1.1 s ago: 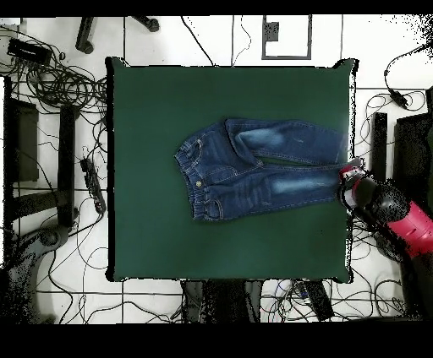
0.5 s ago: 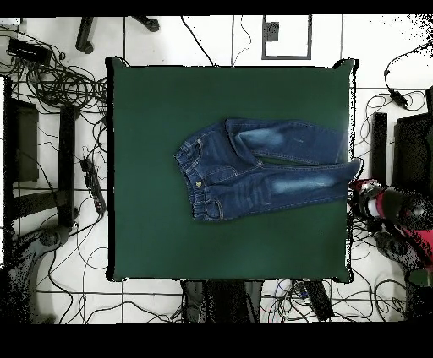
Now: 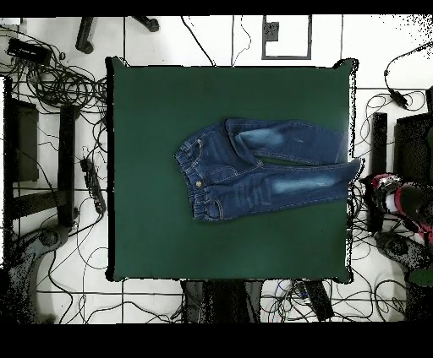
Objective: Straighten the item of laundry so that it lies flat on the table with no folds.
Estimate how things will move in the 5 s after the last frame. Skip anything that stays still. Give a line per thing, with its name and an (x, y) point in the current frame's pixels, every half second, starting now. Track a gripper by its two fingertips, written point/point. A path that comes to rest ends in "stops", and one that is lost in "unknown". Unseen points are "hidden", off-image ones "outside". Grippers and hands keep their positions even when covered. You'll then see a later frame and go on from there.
gripper: (368, 181)/(371, 194) (372, 168)/(374, 181) (370, 154)/(372, 167) (359, 137)/(363, 149) (346, 128)/(350, 141) (340, 132)/(345, 145) (327, 139)/(332, 152) (315, 139)/(320, 152) (317, 140)/(322, 152) (319, 138)/(324, 150) (325, 148)/(330, 160)

